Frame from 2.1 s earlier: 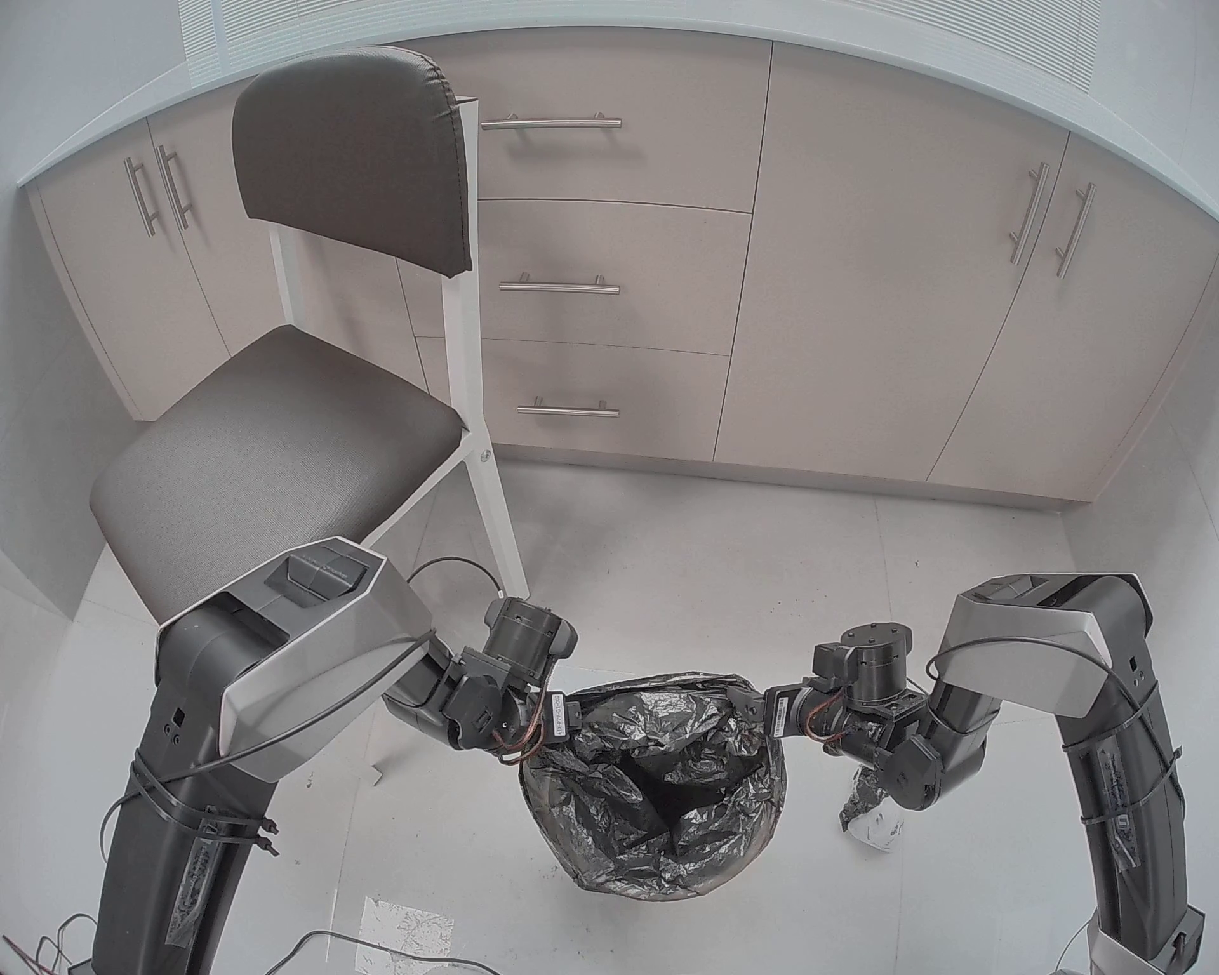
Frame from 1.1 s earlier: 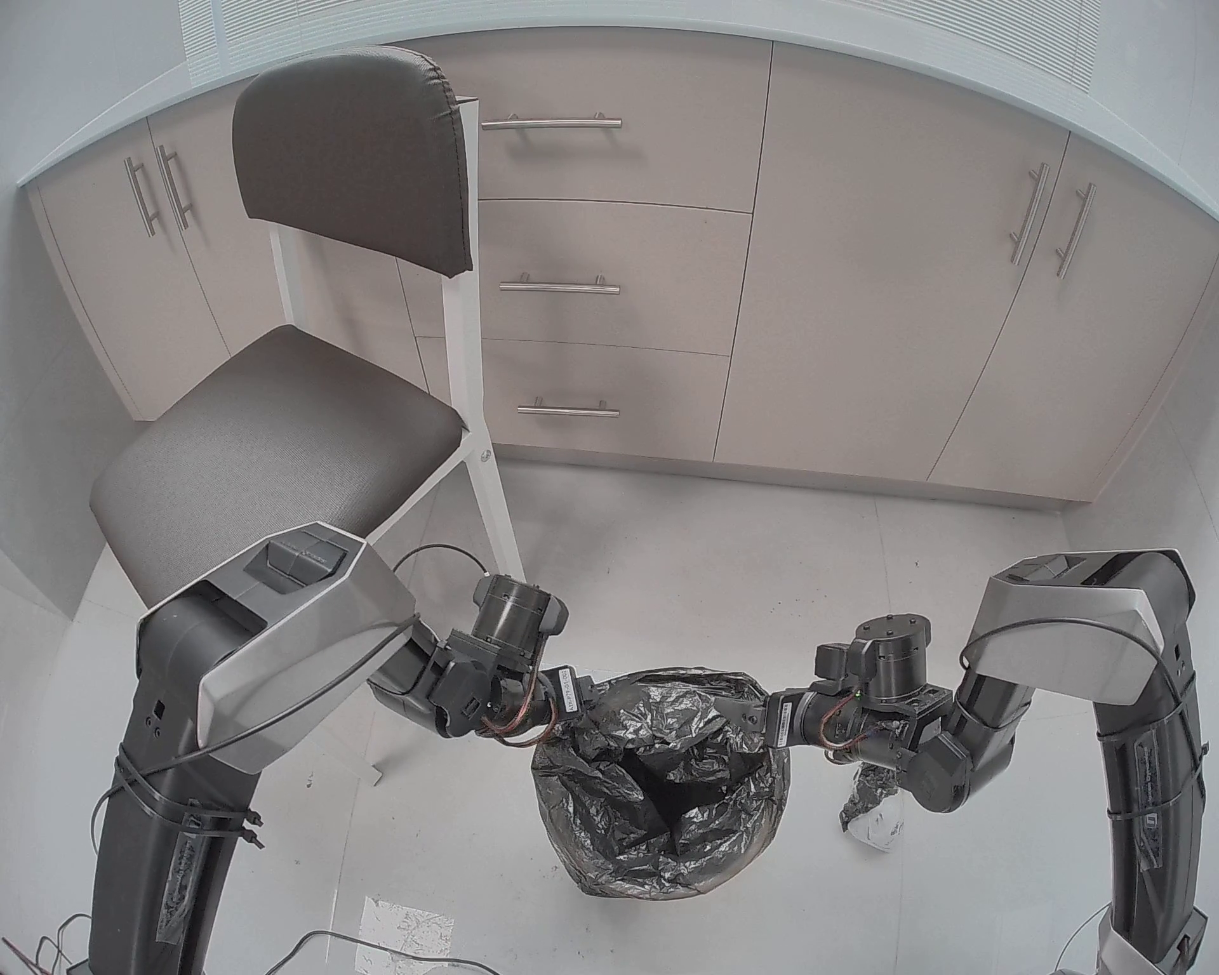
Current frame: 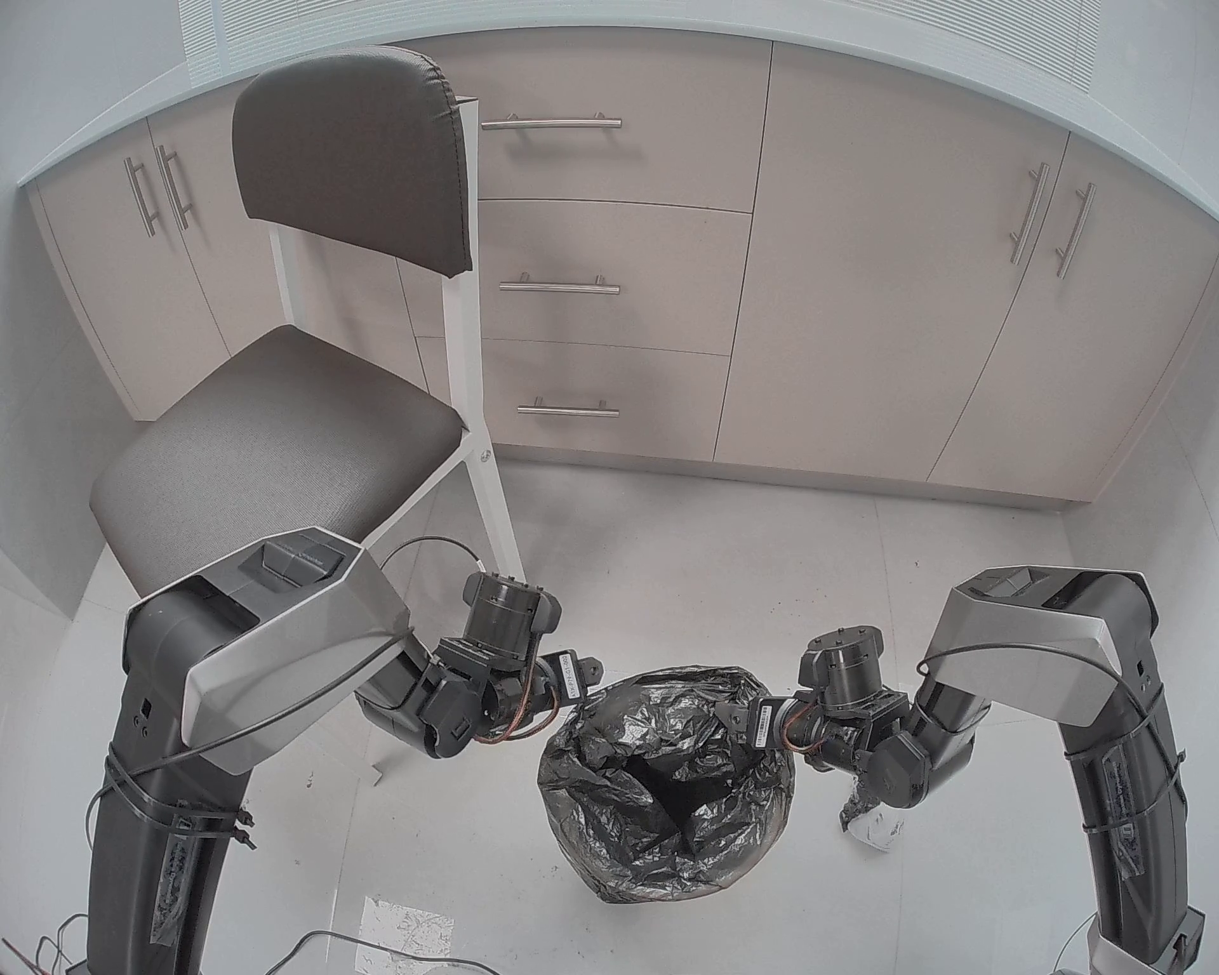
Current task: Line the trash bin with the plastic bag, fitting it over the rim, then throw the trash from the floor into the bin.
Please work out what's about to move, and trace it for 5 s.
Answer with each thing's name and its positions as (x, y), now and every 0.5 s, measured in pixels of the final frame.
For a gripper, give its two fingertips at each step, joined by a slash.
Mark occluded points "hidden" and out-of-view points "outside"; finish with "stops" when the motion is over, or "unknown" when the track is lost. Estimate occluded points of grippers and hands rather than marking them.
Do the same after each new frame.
robot's left gripper: (518, 686)/(599, 668) (559, 694)/(645, 708) (562, 724)/(646, 752) (550, 722)/(634, 749) (573, 726)/(663, 742) (562, 730)/(658, 736) (547, 738)/(641, 738) (537, 735)/(630, 724) (555, 764)/(633, 749) (535, 790)/(613, 781) (534, 796)/(612, 789)
robot's right gripper: (722, 703)/(796, 703) (706, 697)/(777, 694) (708, 696)/(777, 694) (709, 694)/(778, 692) (711, 697)/(782, 695) (724, 683)/(795, 684) (750, 673)/(820, 686) (750, 663)/(820, 677) (781, 652)/(849, 672) (808, 563)/(874, 584) (843, 748)/(908, 747)

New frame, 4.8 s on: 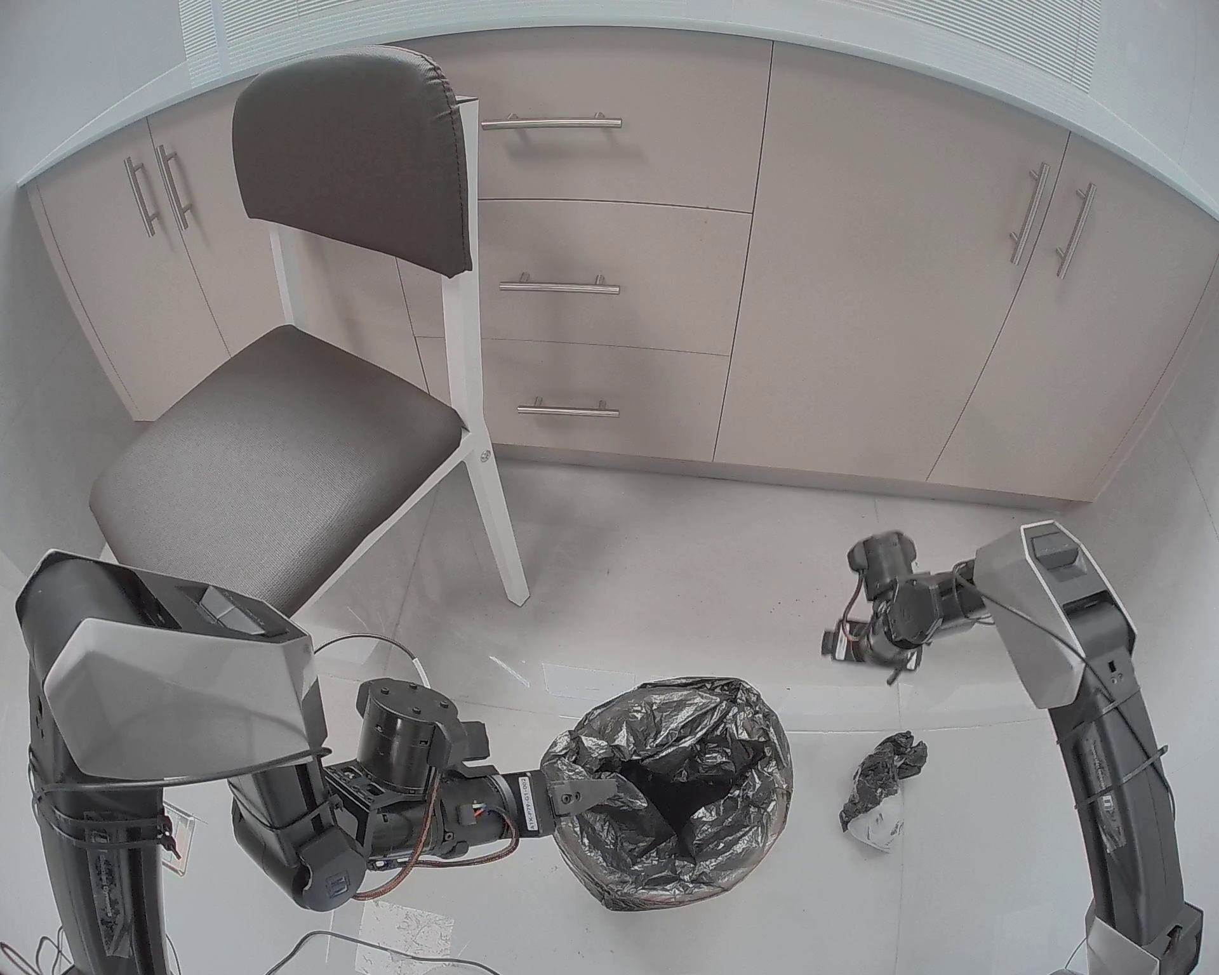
crumpled black and white trash: (882, 792) (882, 792) (881, 793) (880, 798) (880, 806) (898, 806) (938, 742) (929, 707) (884, 718) (839, 729) (782, 739)
robot's left gripper: (534, 794)/(612, 786) (535, 797)/(613, 790) (534, 799)/(613, 792) (535, 797)/(613, 791) (534, 798)/(612, 791) (535, 795)/(613, 789) (526, 750)/(605, 750) (370, 611)/(457, 618) (137, 643)/(214, 661) (11, 794)/(77, 823) (19, 809)/(90, 829)
robot's right gripper: (829, 654)/(895, 663) (854, 783)/(918, 780) (854, 765)/(916, 767) (851, 763)/(913, 765) (872, 770)/(876, 770) (883, 810)/(886, 809) (927, 705)/(931, 705) (942, 628)/(946, 628) (883, 625)/(889, 624) (821, 657)/(827, 655) (748, 699)/(754, 696)

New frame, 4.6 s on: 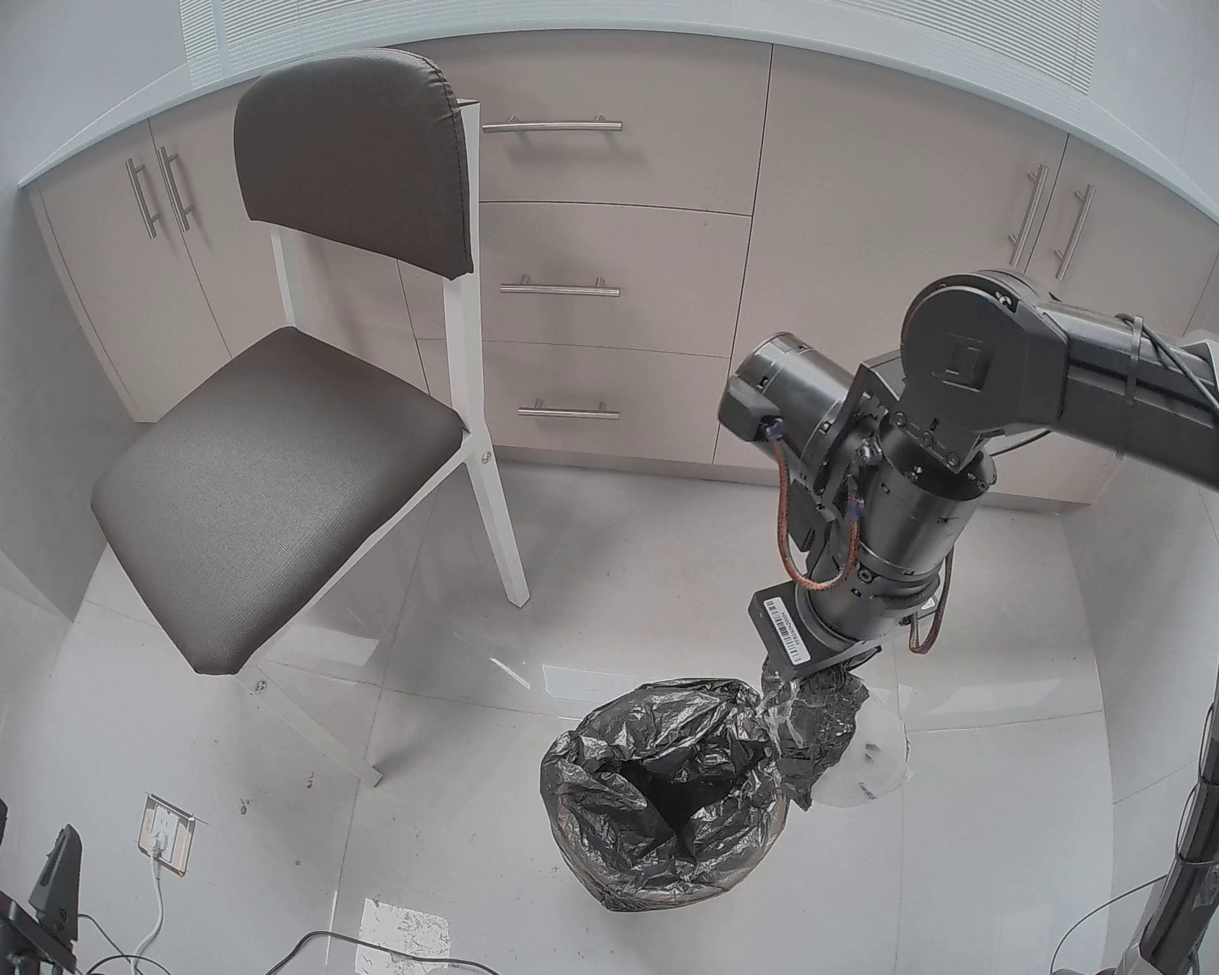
crumpled black and white trash: (831, 731) (770, 741) (710, 750) (689, 762) (693, 772) (691, 778) (689, 782) (689, 787) stops
robot's left gripper: (6, 804)/(73, 829) (25, 811)/(99, 833) (51, 820)/(132, 856) (53, 821)/(135, 858) stops
robot's right gripper: (803, 668)/(808, 666) (736, 708)/(742, 705) (657, 707)/(663, 705) (642, 718)/(647, 715) (656, 731)/(660, 729) (650, 737)/(655, 735) (648, 740)/(652, 737) (608, 760)/(694, 717) (610, 755)/(697, 712) (617, 739)/(707, 695) (651, 715)/(672, 705)

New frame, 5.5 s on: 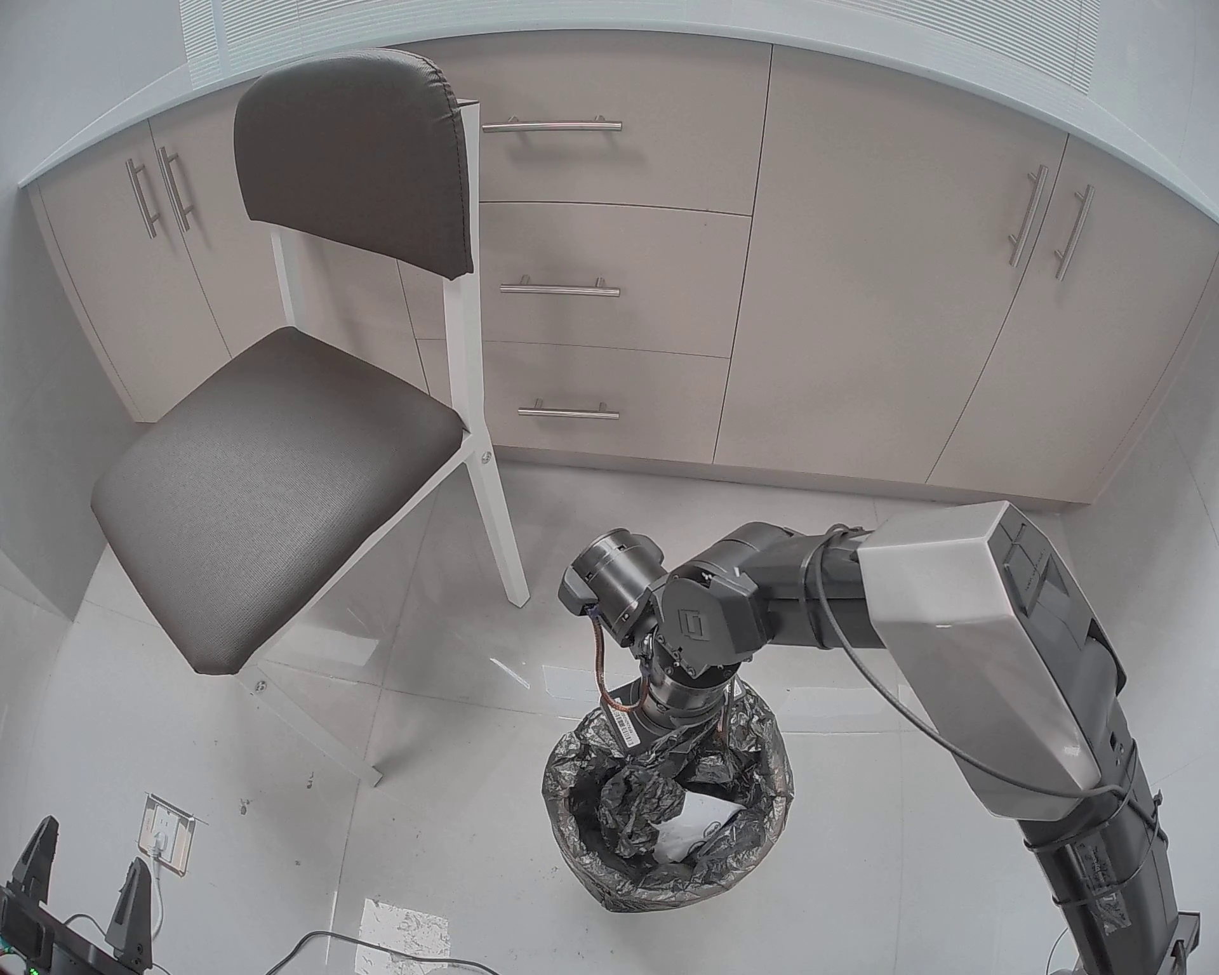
crumpled black and white trash: (672, 811) (672, 819) (672, 825) stops
robot's right gripper: (659, 718)/(662, 716) (651, 744)/(655, 742) (651, 780)/(655, 778) (647, 797)/(650, 795) (664, 823)/(667, 821) (673, 828)/(676, 826) (671, 824)/(674, 823) (661, 761)/(664, 759) (675, 627)/(678, 624) (912, 455)/(916, 451) outside

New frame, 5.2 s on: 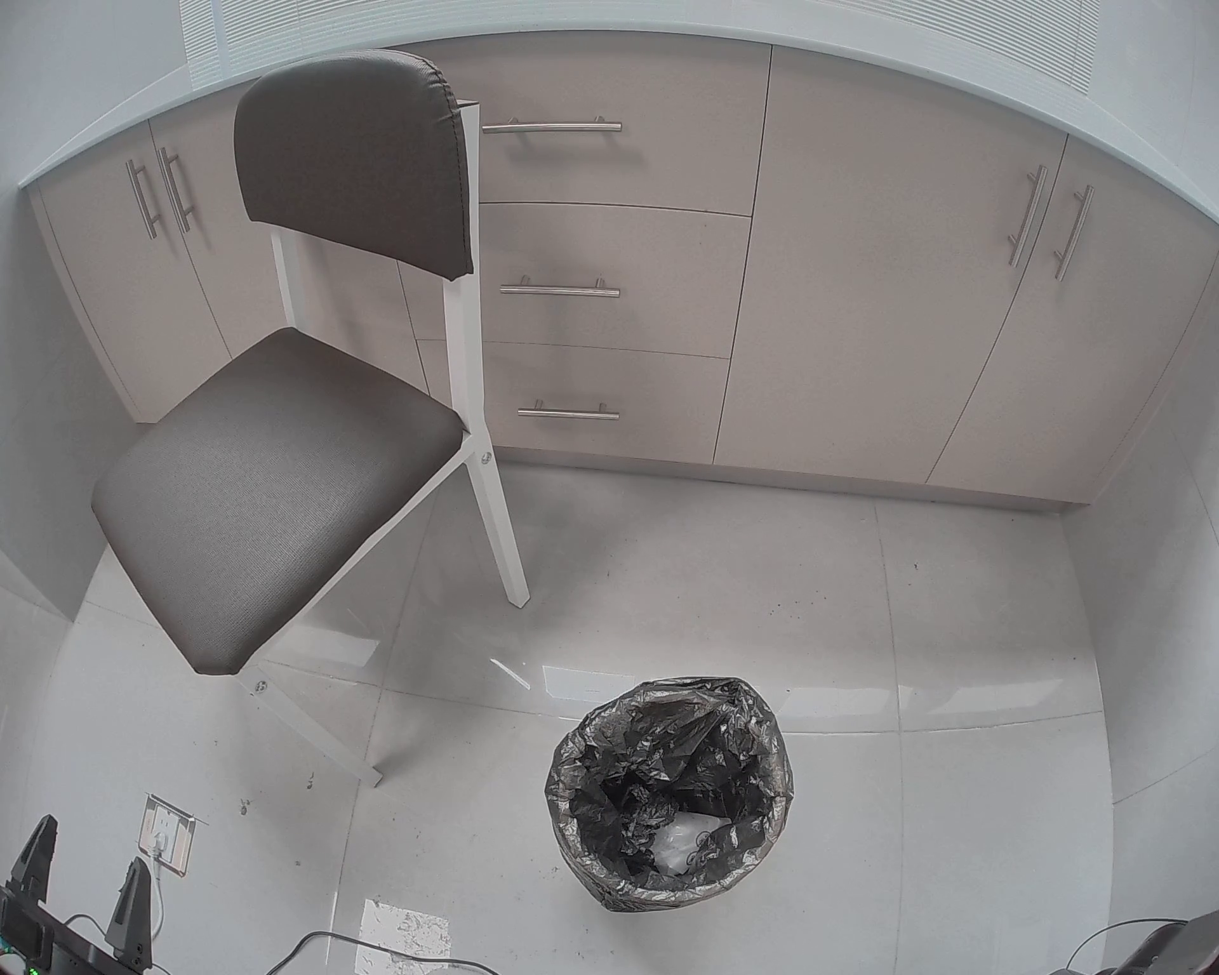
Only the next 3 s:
robot's right gripper: outside outside outside outside outside (1182, 797)/(1184, 796) (1172, 806)/(1175, 804)

